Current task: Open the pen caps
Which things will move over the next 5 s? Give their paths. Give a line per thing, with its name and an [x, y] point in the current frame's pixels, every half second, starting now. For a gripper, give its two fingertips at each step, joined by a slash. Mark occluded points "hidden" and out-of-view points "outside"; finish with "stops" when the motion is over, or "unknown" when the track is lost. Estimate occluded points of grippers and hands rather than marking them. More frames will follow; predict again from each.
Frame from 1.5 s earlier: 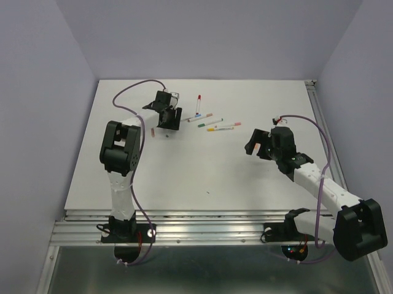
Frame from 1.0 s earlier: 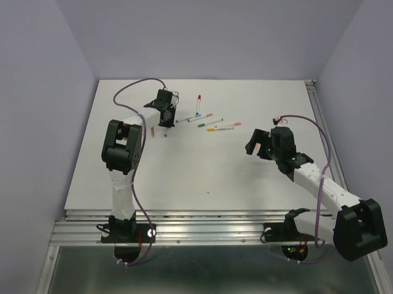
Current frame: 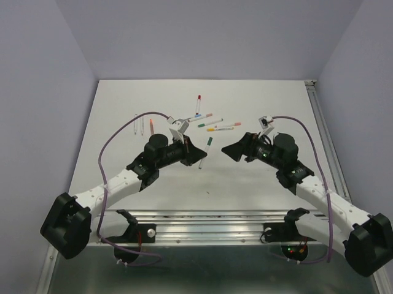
white pen with dark green tip: [206, 153] [209, 155] [213, 158] [213, 159] [211, 170] [202, 176] [182, 156] [168, 141] [162, 136] [155, 128] [155, 129]
dark green pen cap: [210, 141] hidden hidden hidden hidden hidden hidden hidden [253, 148] stops
robot's left gripper: [206, 152]/[206, 152] [214, 156]/[214, 156] [214, 158]/[214, 158] [211, 157]/[219, 161] [216, 157]/[216, 157] [207, 182]/[208, 183] [178, 146]/[180, 146] [166, 141]/[168, 141] [160, 137]/[162, 136] [154, 125]/[156, 125] [151, 126]/[159, 125]
robot's right gripper: [222, 149]/[233, 147] [207, 149]/[216, 146] [210, 144]/[213, 143] [210, 144]/[211, 144] [210, 140]/[211, 140] [249, 98]/[251, 99] [253, 142]/[255, 142] [251, 144]/[258, 146] [245, 132]/[261, 137] stops

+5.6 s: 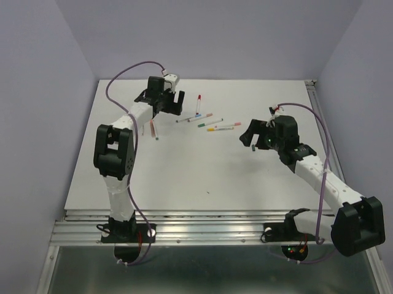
white pen with blue tip: [189, 118] [189, 118] [189, 118] [189, 117] [194, 123] [200, 128] [211, 140] [218, 147] [225, 154] [227, 155] [226, 159]
blue pen cap: [198, 116] [198, 116] [198, 116] [197, 114] [202, 117] [206, 120] [216, 130] hidden hidden hidden hidden
robot's left gripper: [165, 105]/[181, 110] [174, 109]/[185, 118] [178, 115]/[186, 123] [182, 118]/[184, 121] [183, 119]/[184, 121] [184, 111]/[185, 113] [207, 145]/[208, 146] [221, 157]/[222, 158] [224, 159]/[225, 159] [224, 160]/[226, 160] [227, 153]/[231, 156]
robot's right gripper: [239, 137]/[257, 139] [238, 140]/[256, 140] [238, 140]/[256, 141] [239, 140]/[256, 140] [240, 139]/[257, 140] [239, 138]/[256, 138] [233, 132]/[245, 132] [219, 140]/[230, 140] [222, 137]/[229, 137] [225, 137]/[227, 137] [221, 143]/[223, 143]

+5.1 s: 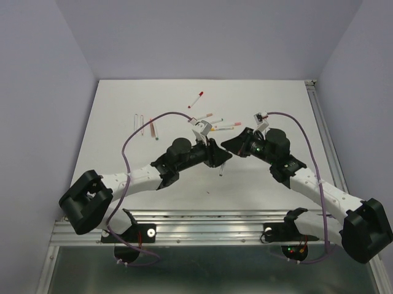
white pen with blue tip: [225, 160] [222, 161] [209, 189] [199, 171] [173, 147] [169, 147] [172, 153] stops
robot's left gripper: [228, 152]/[232, 154] [230, 153]/[230, 153] [216, 179]/[217, 180] [201, 162]/[202, 162] [170, 141]/[172, 140] [167, 140]/[169, 139] [161, 141]/[176, 137] [177, 95]/[195, 96] [189, 88]/[204, 92] [187, 93]/[202, 95] [187, 98]/[201, 100]
robot's right gripper: [220, 144]/[222, 144] [219, 144]/[221, 144] [227, 110]/[229, 111] [239, 113]/[241, 113] [254, 141]/[257, 141] [258, 146]/[261, 147] [251, 139]/[267, 144] [245, 137]/[265, 141] [241, 145]/[260, 147] [239, 146]/[257, 147] [238, 146]/[256, 148]

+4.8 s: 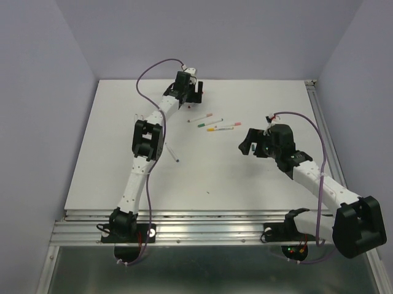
white pen with red tip: [196, 100] [195, 100] [195, 101] [192, 98] [192, 116] [206, 160] [211, 165] [214, 165] [217, 165] stops
red pen cap: [201, 94] hidden hidden hidden [195, 106] [208, 146] hidden [217, 154] hidden hidden hidden
robot's left gripper: [186, 98]/[201, 99] [191, 100]/[199, 103] [198, 103]/[198, 103] [193, 99]/[193, 99] [186, 124]/[186, 124] [206, 163]/[206, 163] [212, 165]/[212, 165] [213, 164]/[213, 164] [216, 165]/[216, 165] [220, 160]/[223, 161] [220, 160]/[224, 162]
robot's right gripper: [238, 146]/[256, 148] [238, 146]/[256, 148] [240, 145]/[257, 147] [239, 145]/[255, 145] [232, 144]/[245, 143] [212, 147]/[223, 145] [209, 149]/[215, 148] [210, 148]/[214, 148] [212, 148]/[213, 148] [211, 152]/[212, 152] [211, 151]/[212, 152]

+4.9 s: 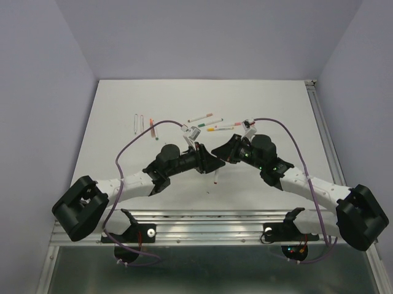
white pen with red tip: [218, 167] [220, 166] [218, 164] [212, 167] [202, 177] [182, 170] [163, 156] [159, 154] stops
robot's left gripper: [222, 160]/[225, 162] [209, 153]/[219, 159] [214, 159]/[222, 163] [220, 159]/[221, 160] [208, 182]/[209, 182] [184, 159]/[186, 159] [159, 150]/[161, 149] [156, 151]/[159, 150] [154, 151]/[163, 147] [159, 136]/[176, 132] [177, 102]/[193, 106]
robot's right gripper: [210, 152]/[212, 152] [213, 149]/[214, 149] [208, 148]/[210, 148] [210, 143]/[212, 143] [236, 111]/[238, 112] [247, 122]/[250, 123] [257, 137]/[259, 138] [256, 141]/[259, 142] [255, 142]/[258, 143] [247, 139]/[265, 145] [248, 127]/[266, 132]

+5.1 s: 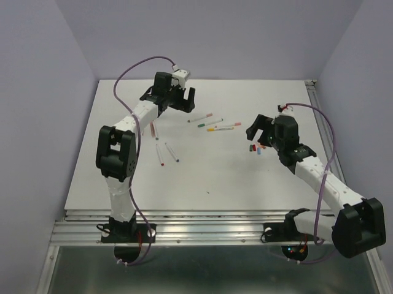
white pen with peach cap: [200, 118] [200, 118] [200, 118] [200, 118] [200, 117] [192, 114] [197, 139] [205, 158] [208, 163] stops
robot's left gripper: [179, 100]/[195, 107] [193, 109]/[206, 119] [194, 108]/[206, 117] [195, 112]/[205, 119] [201, 117]/[201, 117] [195, 114]/[195, 114] [197, 132]/[197, 132] [207, 156]/[207, 156] [209, 160]/[209, 160] stops
robot's right gripper: [248, 130]/[267, 135] [249, 135]/[268, 140] [250, 136]/[269, 141] [251, 136]/[269, 141] [252, 135]/[272, 141] [251, 137]/[270, 142] [236, 140]/[250, 138] [213, 155]/[223, 152] [206, 153]/[215, 151] [204, 146]/[210, 145] [203, 148]/[207, 147]

